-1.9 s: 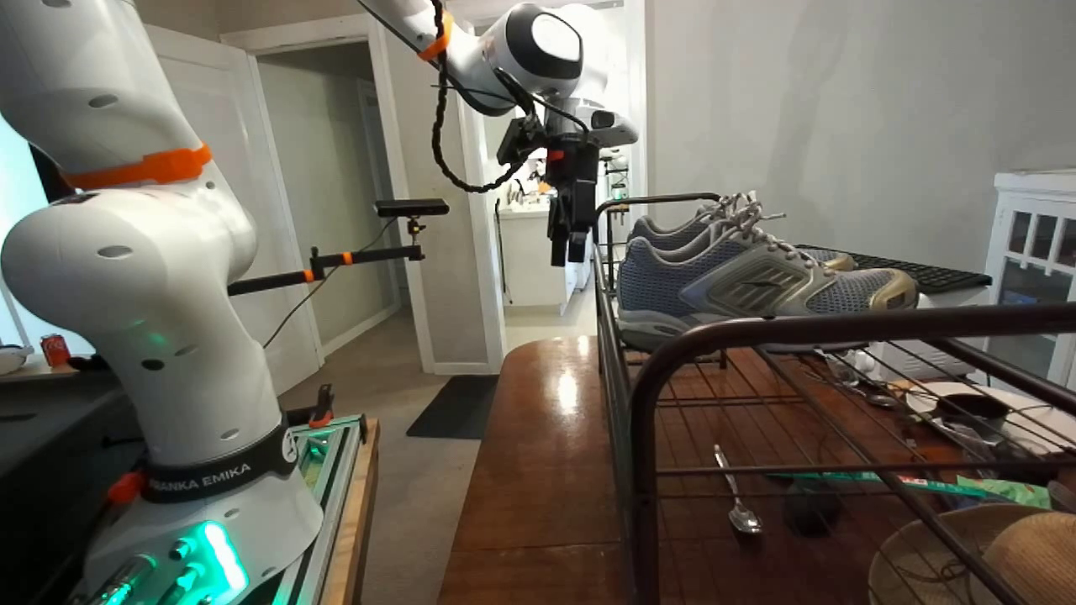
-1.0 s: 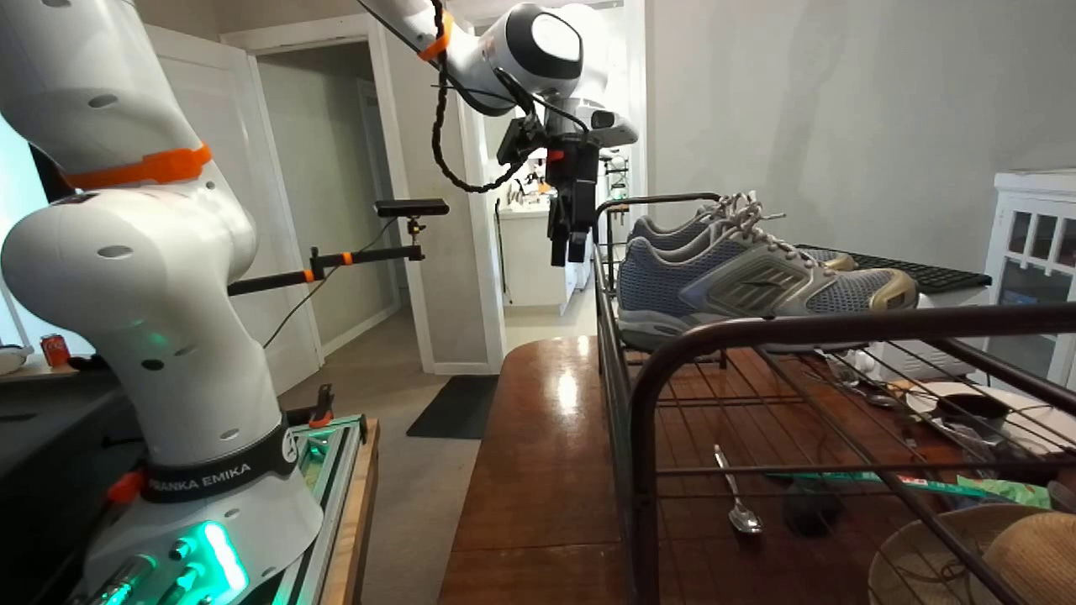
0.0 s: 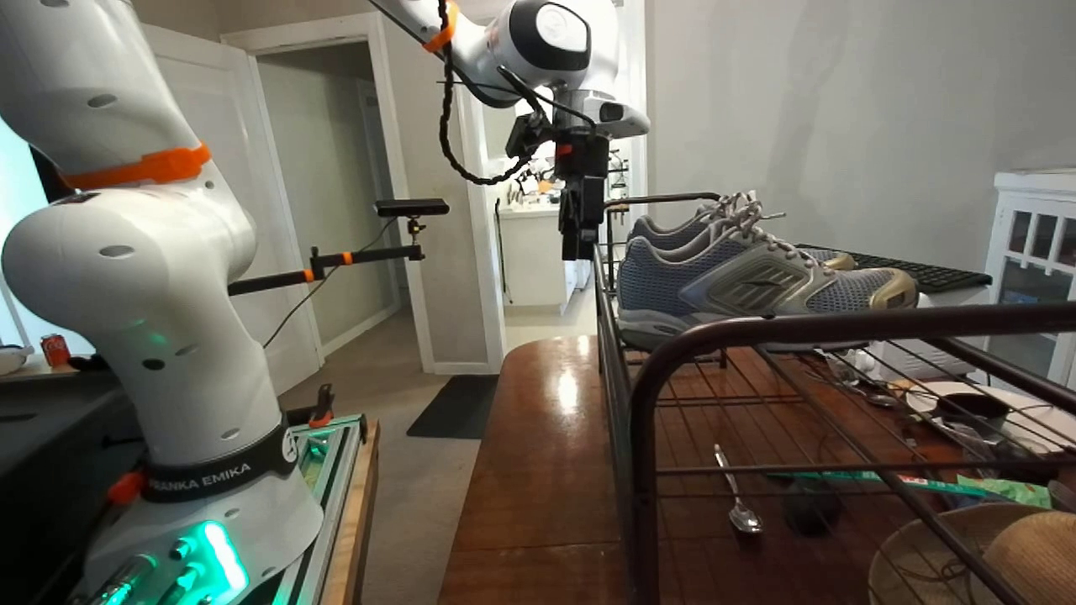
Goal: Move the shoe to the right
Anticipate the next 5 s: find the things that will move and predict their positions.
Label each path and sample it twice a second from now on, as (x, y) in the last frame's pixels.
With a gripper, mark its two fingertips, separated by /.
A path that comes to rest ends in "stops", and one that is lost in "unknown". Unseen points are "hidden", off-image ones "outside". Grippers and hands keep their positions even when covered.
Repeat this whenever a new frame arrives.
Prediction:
gripper: (587, 260)/(571, 262) (586, 260)/(570, 262) (586, 260)/(570, 261) (617, 249)/(609, 249) (636, 235)/(629, 233) (645, 218)/(643, 216) (659, 211)/(654, 208) (660, 225)/(654, 216) (669, 233)/(658, 220) (678, 232)/(665, 222) (690, 219)/(675, 211)

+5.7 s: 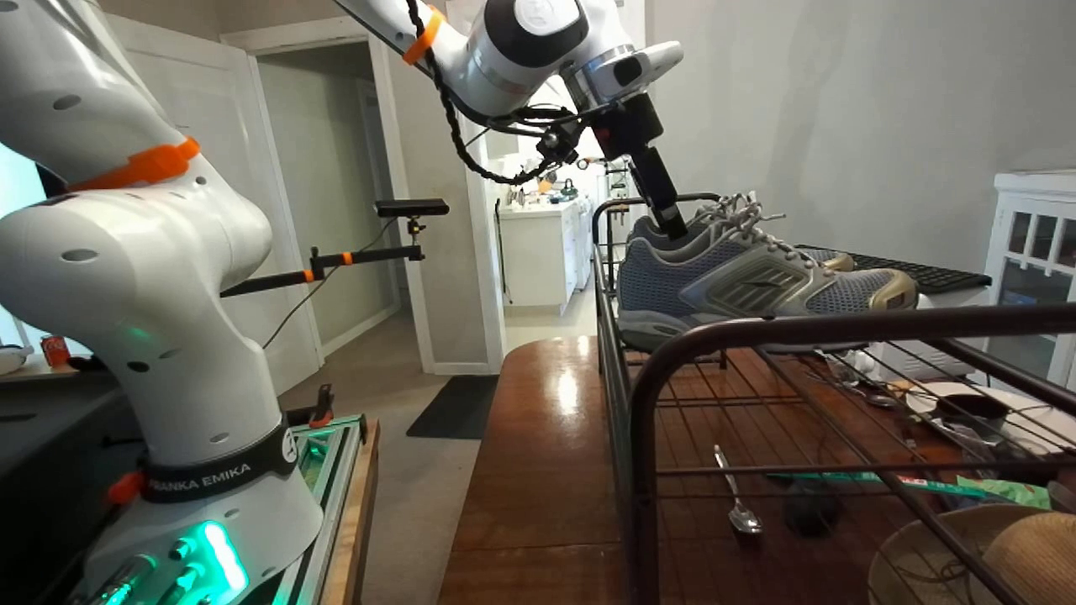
gray and blue sneaker: (735, 254) (730, 254) (739, 246) (756, 234) (773, 222) (806, 181) (830, 158) (853, 138) (876, 119) (862, 141) (842, 160)
gripper: (681, 236)/(670, 230) (680, 256)/(674, 251) (683, 261)/(682, 259) (696, 250)/(696, 249) (720, 227)/(719, 226) (747, 190)/(746, 189) (773, 150)/(773, 149) (797, 130)/(797, 129) (804, 121)/(802, 120) (786, 142)/(783, 141) (750, 169)/(748, 168)

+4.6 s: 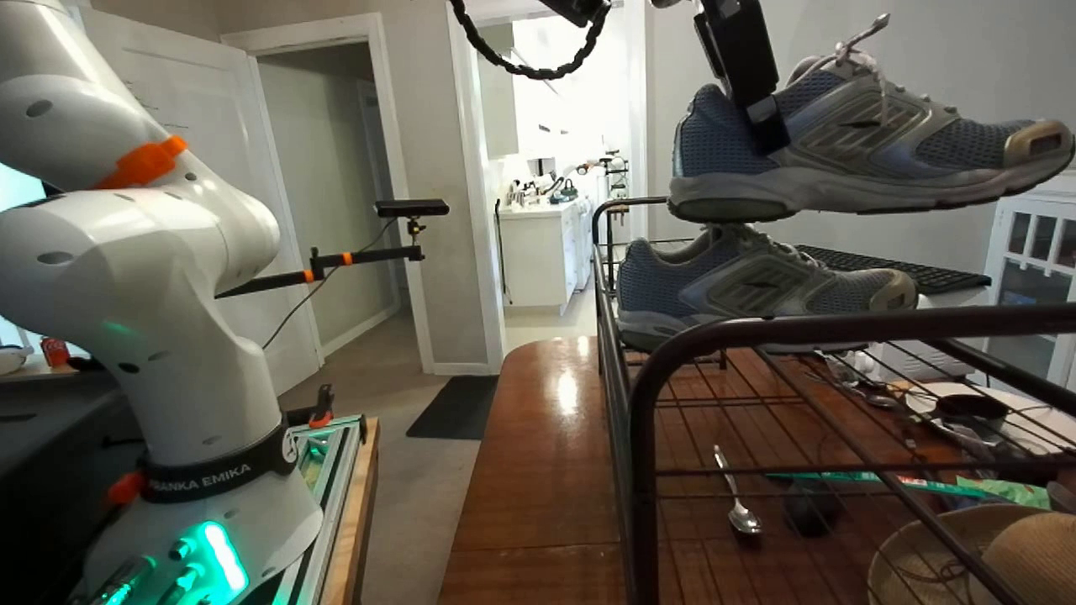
gray and blue sneaker: (857, 146) (838, 164) (847, 164) (858, 162) (874, 147) (880, 138) (860, 166) (842, 214) (824, 266) (829, 293) (837, 341)
gray and blue sneaker: (757, 292) (757, 297) (748, 302) (740, 306) (740, 306) (740, 306) (740, 306) (740, 306) (740, 306) (739, 306) (726, 301)
gripper: (778, 150)/(775, 148) (747, 171)/(745, 169) (743, 178)/(741, 177) (756, 168)/(754, 166) (761, 157)/(761, 154) (774, 143)/(772, 141) (775, 164)/(770, 163) (767, 214)/(761, 213) (758, 263)/(752, 261) (770, 272)/(756, 268) (799, 244)/(751, 235)

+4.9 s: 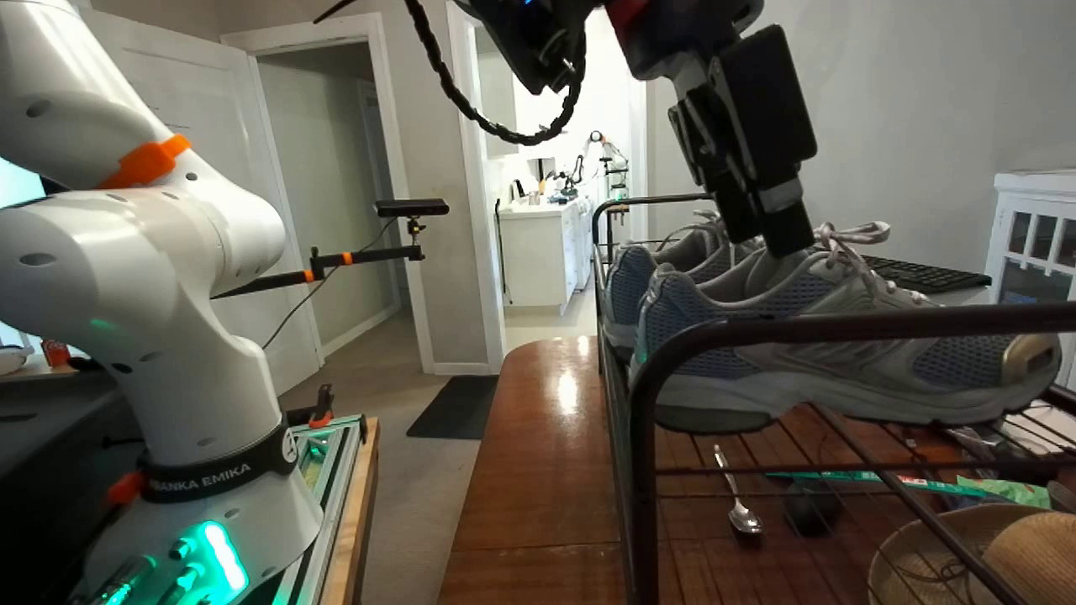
gray and blue sneaker: (726, 301) (726, 301) (726, 301) (726, 301) (726, 301) (726, 300) (722, 293) (716, 284) (706, 273) (694, 277) (689, 282)
gripper: (795, 252)/(752, 243) (777, 185)/(731, 181) (713, 184)/(679, 178) (679, 201)/(644, 197) (674, 224)/(637, 224) (670, 263)/(640, 258) (657, 276)/(653, 275) (657, 261)/(653, 260) (644, 247)/(641, 246) (651, 226)/(637, 223) (688, 170)/(666, 173)

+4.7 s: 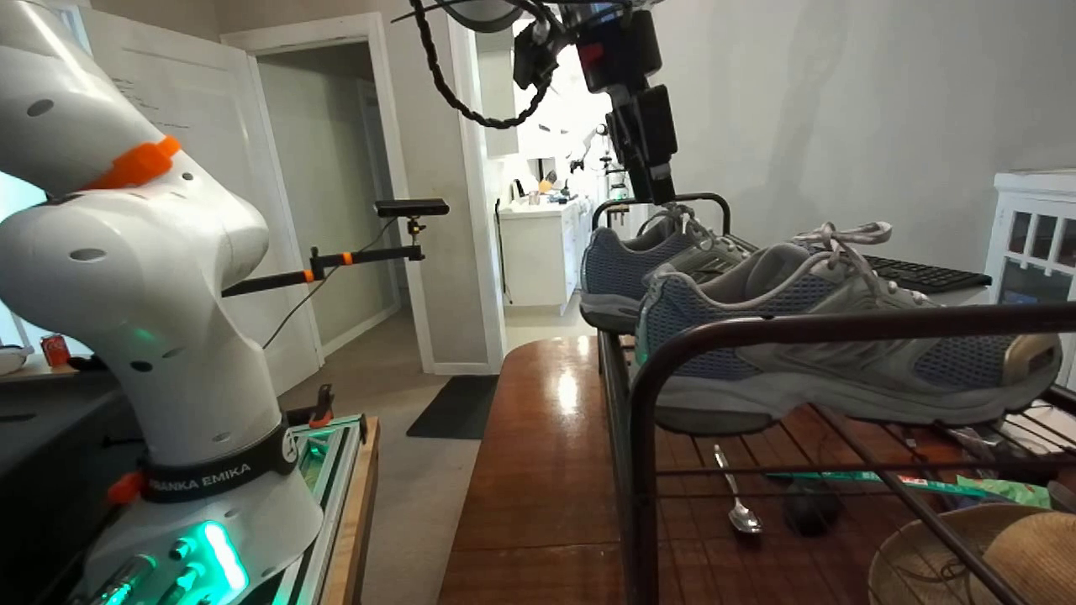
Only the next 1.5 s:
gripper: (667, 202)/(648, 201) (711, 142)/(691, 154) (735, 93)/(721, 116) (739, 81)/(725, 107)

